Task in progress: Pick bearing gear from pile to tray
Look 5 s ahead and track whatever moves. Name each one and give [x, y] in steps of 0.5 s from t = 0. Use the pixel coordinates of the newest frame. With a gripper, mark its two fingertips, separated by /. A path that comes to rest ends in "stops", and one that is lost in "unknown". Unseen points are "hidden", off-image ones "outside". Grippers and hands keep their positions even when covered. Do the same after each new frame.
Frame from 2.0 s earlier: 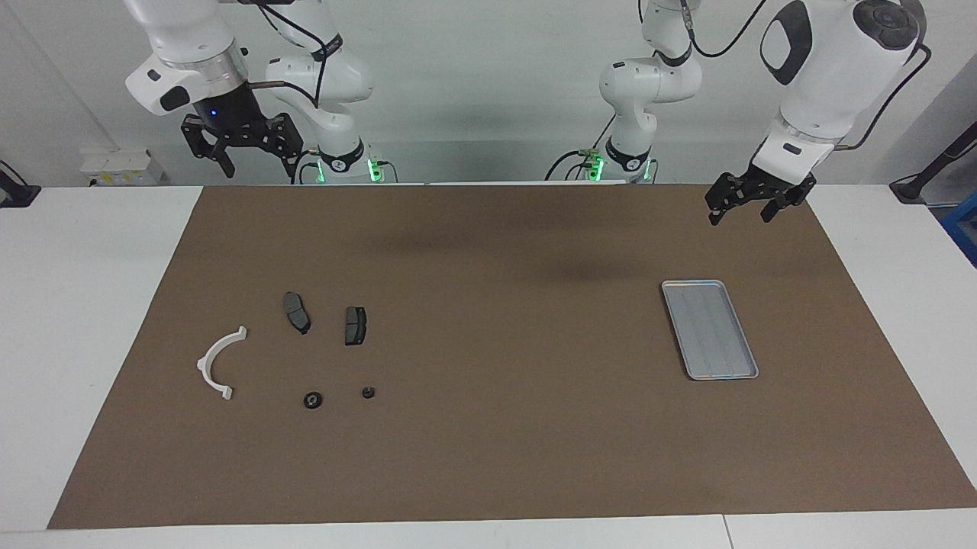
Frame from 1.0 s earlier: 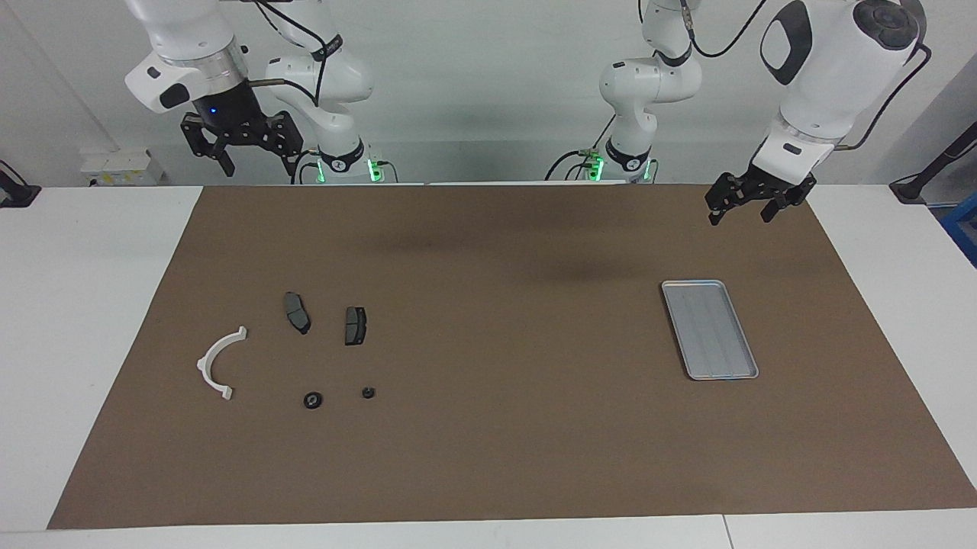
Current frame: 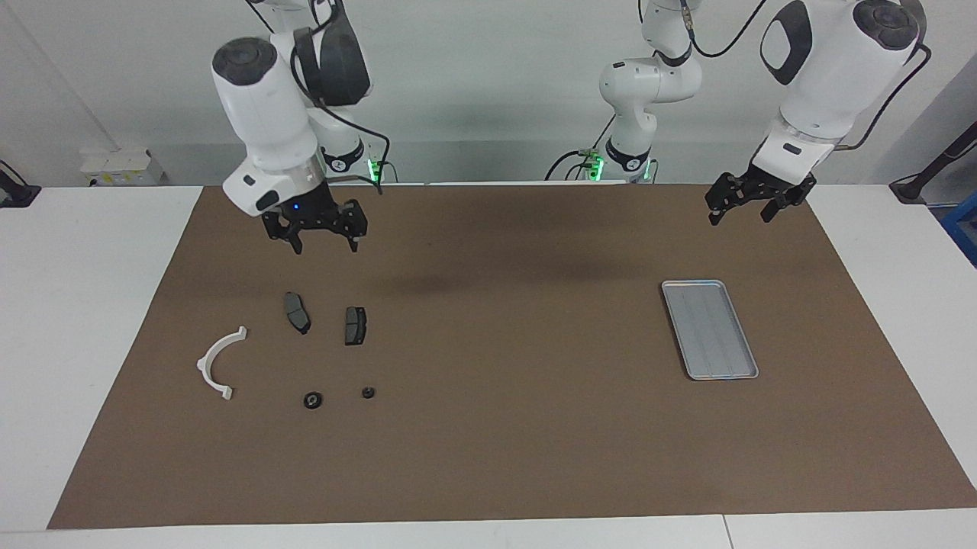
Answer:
small black bearing gear: [368, 392] [368, 392] [368, 392] [368, 392] [368, 392] [368, 392] [368, 392] [368, 392] [397, 349] [496, 260] [556, 270]
robot's right gripper: [300, 249]/[351, 247] [329, 331]/[374, 332] [340, 373]/[384, 375] [340, 388]/[384, 390] [345, 387]/[388, 395] [348, 389]/[386, 397] [357, 394]/[378, 398] [363, 395]/[373, 397] [362, 350]/[374, 352] [494, 251]/[505, 255] [554, 273]/[563, 278]

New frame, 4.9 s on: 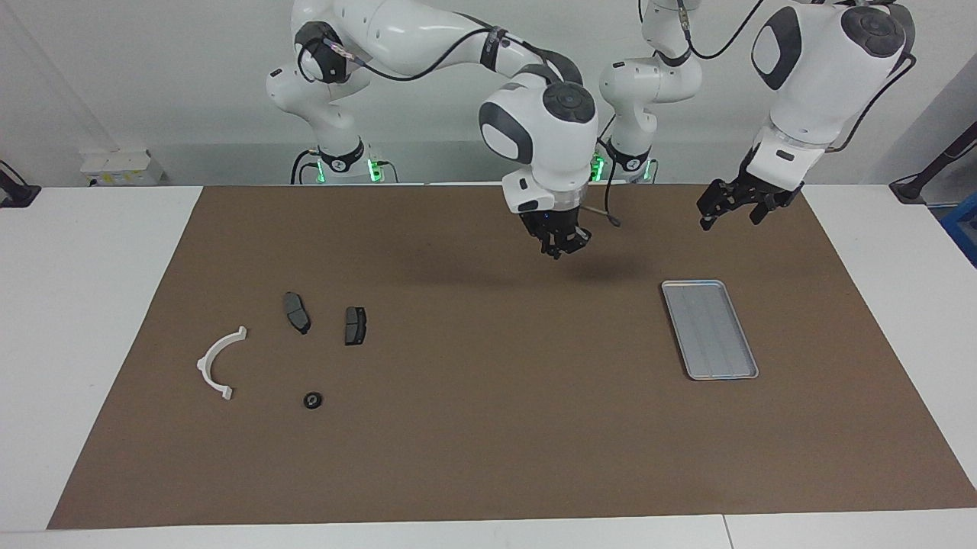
small black bearing gear: [556, 255] [557, 308] [550, 310] [550, 310] [550, 310] [550, 310] [550, 310] [550, 310] [550, 310] [550, 310] [586, 300]
robot's left gripper: [708, 227]/[753, 220] [706, 233]/[750, 225] [705, 234]/[749, 227] [702, 235]/[746, 227] [648, 259]/[687, 247] [552, 297]/[590, 284] [536, 311]/[571, 298] [534, 313]/[568, 300] [536, 316]/[566, 304] [550, 314]/[559, 310] [574, 308]/[583, 304]
robot's right gripper: [547, 254]/[557, 259] [551, 307]/[560, 312] [547, 311]/[555, 315] [524, 302]/[551, 319] [411, 308]/[457, 324] [276, 354]/[326, 359] [271, 394]/[317, 398] [292, 400]/[336, 404] [298, 401]/[338, 405] [297, 401]/[337, 405] [302, 403]/[329, 406]

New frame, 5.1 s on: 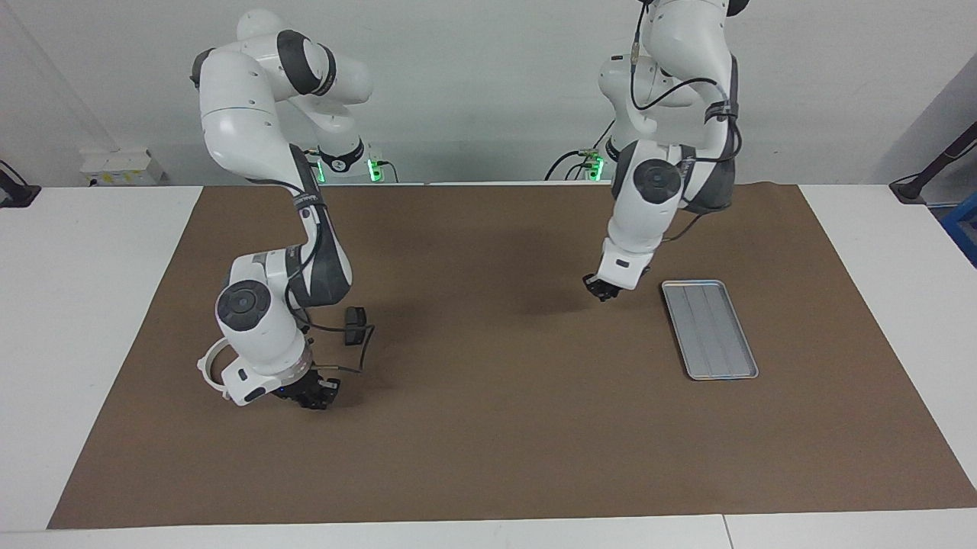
small black bearing gear: [600, 296] [692, 297] stops
large black bearing gear: [313, 400] [314, 394] [376, 315] [505, 262] [532, 305] [532, 312] [531, 313] [531, 313] [531, 313] [531, 313] [591, 313]
robot's left gripper: [603, 299]/[612, 296] [699, 298]/[708, 297] [699, 300]/[709, 299] [692, 302]/[705, 300] [687, 306]/[718, 301] [652, 308]/[689, 300] [618, 307]/[653, 296] [561, 301]/[595, 288] [513, 320]/[547, 305] [521, 318]/[541, 309] [563, 318]/[576, 312]
robot's right gripper: [305, 404]/[324, 406] [305, 400]/[321, 402] [354, 301]/[373, 303] [511, 254]/[527, 260] [528, 308]/[541, 315] [526, 312]/[540, 319] [499, 312]/[535, 332] [427, 339]/[467, 355] [363, 348]/[410, 354] [277, 319]/[329, 315] [239, 197]/[296, 195]

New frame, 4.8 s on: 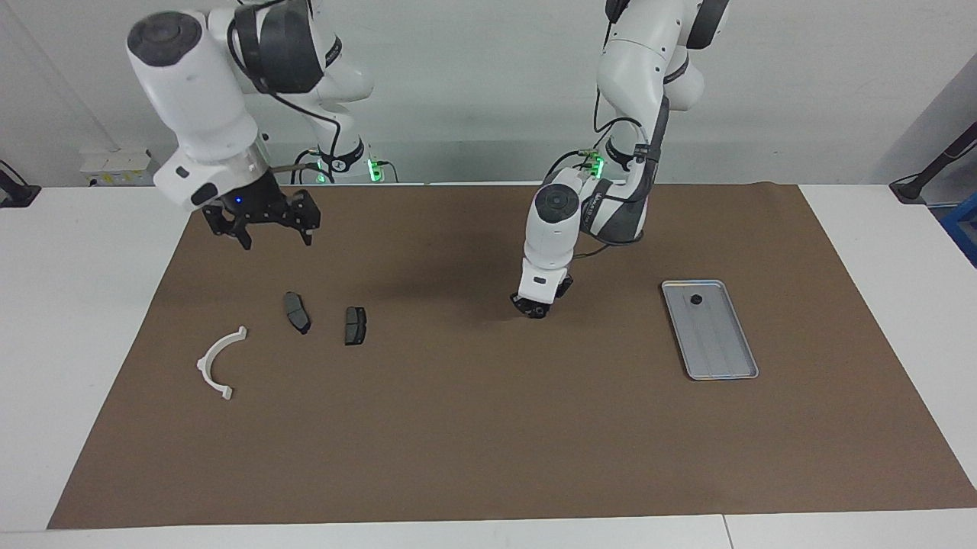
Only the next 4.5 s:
large black bearing gear: [531, 313] [672, 313] [696, 328] [710, 338] stops
robot's left gripper: [531, 316]/[543, 310] [662, 315]/[676, 311] [704, 337]/[718, 334] [707, 340]/[722, 338] [703, 339]/[733, 334] [744, 241]/[791, 233] [743, 231]/[791, 223] [736, 208]/[785, 201] stops
robot's right gripper: [252, 251]/[307, 247] [238, 185]/[294, 183] [239, 187]/[295, 185] [234, 188]/[292, 186] stops

